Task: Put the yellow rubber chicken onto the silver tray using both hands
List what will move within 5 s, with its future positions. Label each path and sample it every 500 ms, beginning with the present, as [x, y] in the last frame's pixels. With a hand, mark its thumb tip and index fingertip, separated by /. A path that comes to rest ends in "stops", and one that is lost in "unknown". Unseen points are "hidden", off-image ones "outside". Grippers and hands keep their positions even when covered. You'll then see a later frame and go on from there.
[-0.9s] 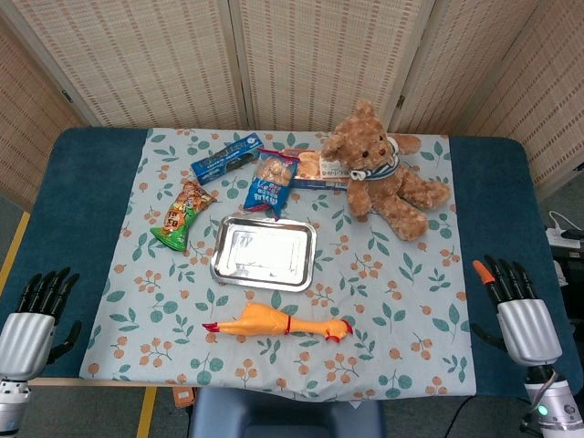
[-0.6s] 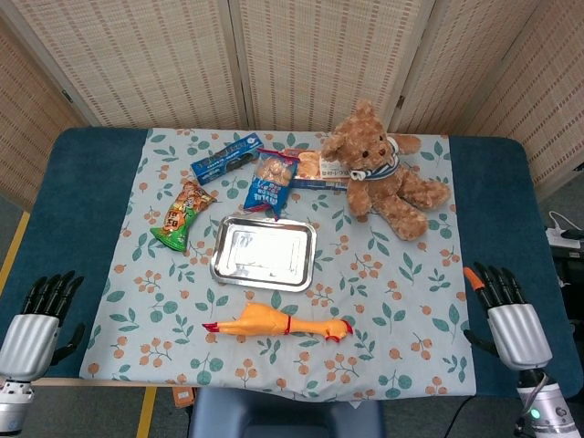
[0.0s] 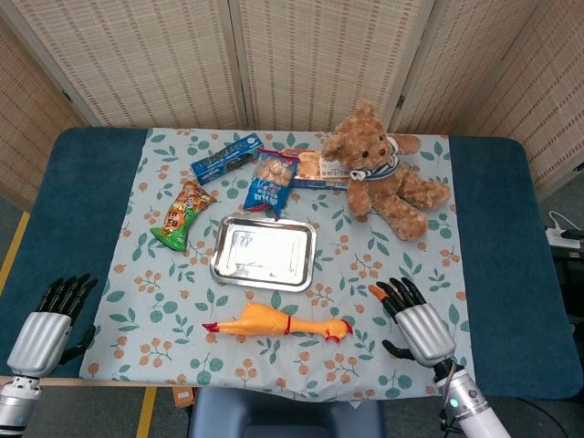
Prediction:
yellow rubber chicken: [275, 323] [275, 323] [275, 323] [271, 317] [258, 313] [245, 317] [230, 321] [220, 326] [218, 329] [220, 330] [224, 334]
left robot hand: [93, 327]/[97, 280] [86, 328]/[88, 280] [84, 328]/[87, 280] [85, 330]/[90, 281] [109, 343]/[117, 295] [158, 358]/[175, 308] [198, 356]/[218, 304] [211, 345]/[228, 293] [210, 344]/[225, 311] [210, 346]/[225, 316] [216, 349]/[233, 314]
right robot hand: [384, 342]/[370, 287] [324, 341]/[309, 302] [309, 338]/[300, 308] [305, 334]/[300, 311] [295, 329]/[292, 310] [280, 328]/[275, 311] [263, 331]/[258, 313] [252, 336]/[247, 318] [252, 335]/[248, 318] [258, 333]/[254, 316] [261, 332]/[257, 316]

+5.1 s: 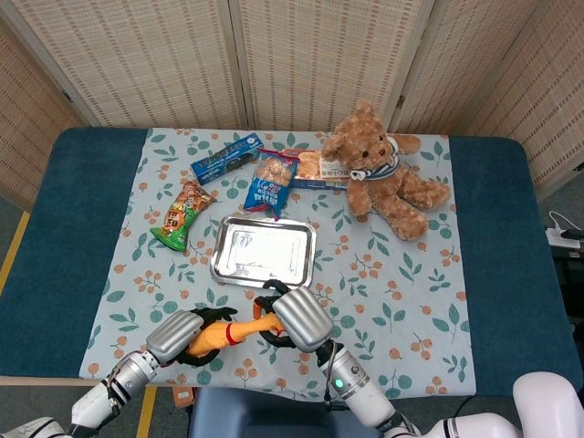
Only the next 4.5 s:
yellow rubber chicken: [224, 335] [227, 335] [229, 331] [231, 329] [233, 329] [238, 318] [248, 291] [260, 263] [270, 254] [274, 256]
left robot hand: [218, 350]/[235, 313] [218, 350]/[233, 318] [219, 345]/[233, 315] [221, 344]/[237, 309] [224, 349]/[239, 299] [220, 342]/[231, 282] [177, 281]/[172, 227] [146, 273]/[138, 218] [149, 288]/[145, 233] [151, 294]/[150, 240]
right robot hand: [261, 332]/[257, 317] [262, 331]/[258, 315] [265, 329]/[261, 313] [268, 328]/[264, 312] [270, 323]/[266, 308] [278, 308]/[276, 293] [286, 297]/[284, 280] [296, 273]/[295, 258] [302, 267]/[300, 238] [304, 270]/[299, 222]

